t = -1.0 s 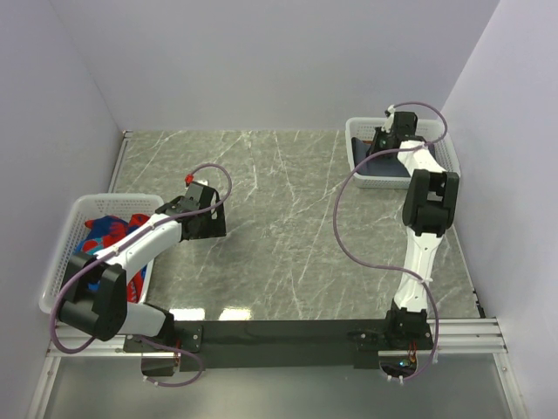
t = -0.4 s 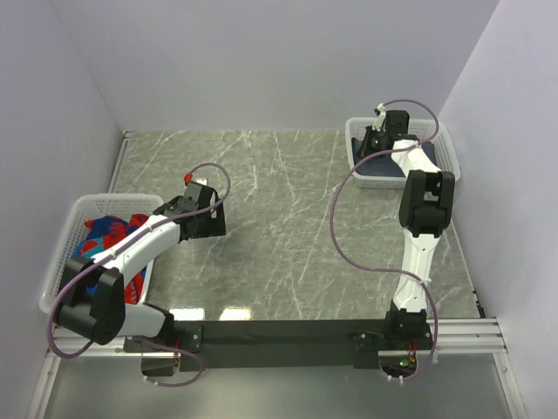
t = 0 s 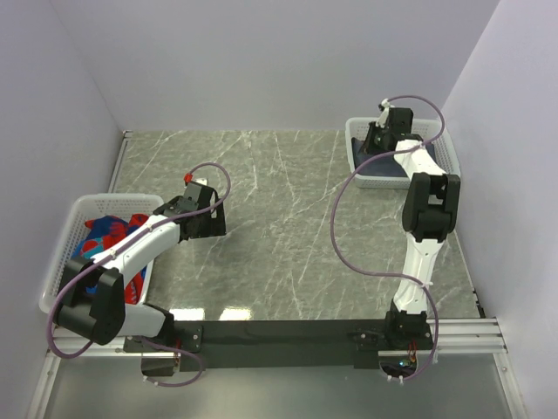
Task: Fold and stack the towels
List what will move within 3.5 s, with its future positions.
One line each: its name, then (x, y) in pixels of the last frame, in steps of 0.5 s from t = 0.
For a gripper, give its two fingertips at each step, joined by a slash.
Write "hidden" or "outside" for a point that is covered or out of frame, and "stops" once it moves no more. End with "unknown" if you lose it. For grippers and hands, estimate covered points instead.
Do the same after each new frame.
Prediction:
robot's left gripper: (191, 234)/(220, 231) (191, 233)/(220, 231) (191, 233)/(220, 231) (191, 227)/(220, 224) (166, 209)/(197, 202) (134, 221)/(163, 206) (128, 232)/(153, 217) (125, 231)/(151, 217)
robot's right gripper: (360, 150)/(360, 150) (362, 140)/(362, 141) (352, 141)/(353, 141) (364, 139)/(367, 140) (405, 143)/(424, 148) (417, 212)/(447, 219) (401, 226)/(430, 230) (400, 224)/(428, 228)

